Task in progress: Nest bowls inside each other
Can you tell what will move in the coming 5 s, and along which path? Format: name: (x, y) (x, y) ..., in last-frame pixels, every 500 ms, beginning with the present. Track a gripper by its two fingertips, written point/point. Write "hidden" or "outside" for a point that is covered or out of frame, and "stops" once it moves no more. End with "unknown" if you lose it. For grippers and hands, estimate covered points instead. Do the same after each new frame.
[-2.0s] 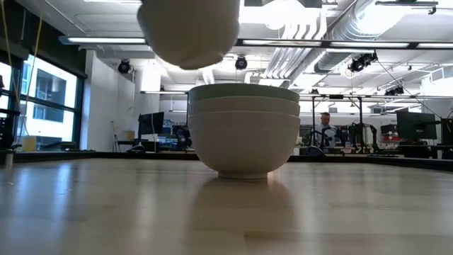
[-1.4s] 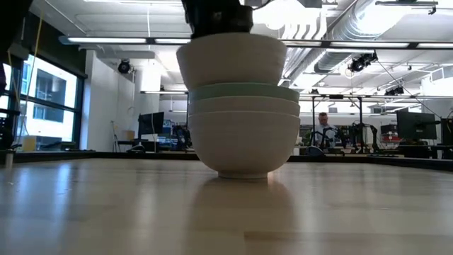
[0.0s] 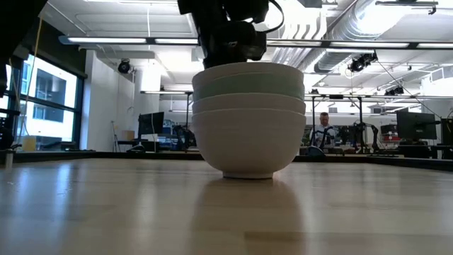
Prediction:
robot's left gripper: (238, 109)/(238, 109) (235, 96)/(238, 91) (224, 44)/(221, 32) outside outside outside outside outside outside outside outside
robot's right gripper: outside outside outside outside outside outside outside/(452, 26) outside outside outside outside

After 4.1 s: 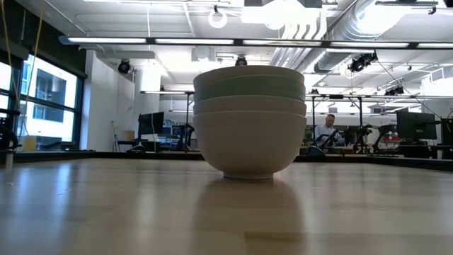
orange bowl: hidden hidden hidden hidden hidden (445, 69) (377, 9) (295, 8) (270, 26) (260, 43) (252, 59)
robot's right gripper: outside outside outside outside outside outside (409, 9)/(409, 9) (321, 16)/(321, 16) (293, 52)/(293, 52) (277, 54)/(277, 54) (280, 63)/(280, 63)

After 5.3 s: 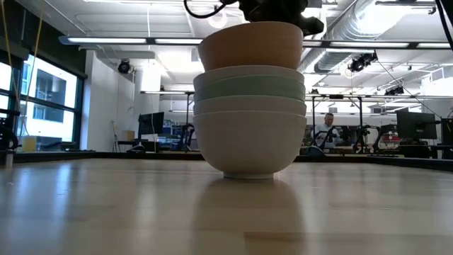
off-white bowl: (249, 103) (249, 103) (249, 103) (246, 103) (240, 102) (233, 100) (227, 98) stops
orange bowl: (252, 63) (251, 69) (252, 76) (247, 86) (240, 90) (232, 88) (227, 87) stops
green bowl: (249, 112) (249, 112) (249, 112) (246, 111) (240, 111) (233, 110) (227, 109) stops
pale beige bowl: (249, 130) (249, 130) (249, 130) (246, 130) (240, 129) (233, 129) (227, 127) stops
cream bowl: (249, 145) (249, 145) (249, 145) (246, 144) (240, 144) (233, 144) (227, 143) stops
robot's right gripper: (279, 63)/(279, 63) (277, 69)/(277, 69) (278, 69)/(278, 69) (272, 80)/(272, 80) (268, 80)/(268, 80) (261, 80)/(261, 80) (256, 85)/(257, 85) (253, 67)/(261, 72) outside/(258, 2) outside outside

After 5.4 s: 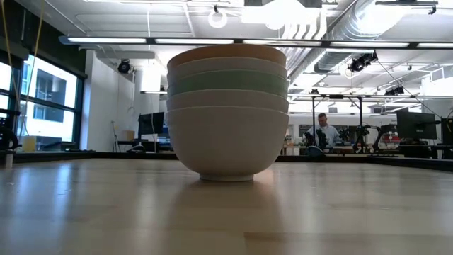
robot's left gripper: outside outside outside outside outside outside (71, 0)/outside (77, 23)/(75, 17) (77, 22)/(78, 19) (82, 6)/outside outside
robot's right gripper: outside outside outside (402, 5)/(404, 10) outside/(427, 6) outside outside outside stops

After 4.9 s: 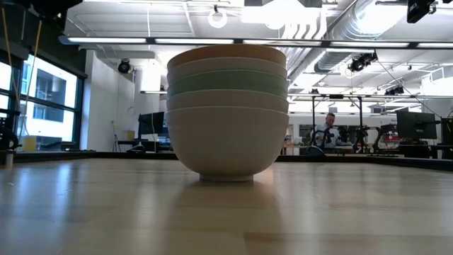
robot's left gripper: outside outside outside outside outside outside (111, 26)/(101, 18) (115, 50)/(106, 45) stops

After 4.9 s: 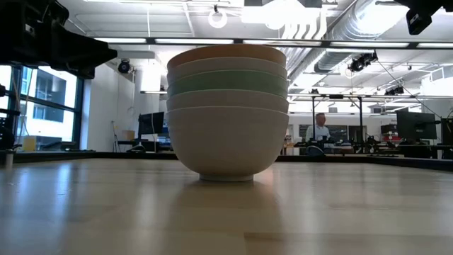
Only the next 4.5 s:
robot's right gripper: outside outside (377, 2)/(370, 10) outside/(369, 4) outside (372, 18)/(364, 24) (361, 42)/(356, 46) (364, 56)/(358, 61) (373, 51)/(365, 56) (372, 52)/(364, 57)

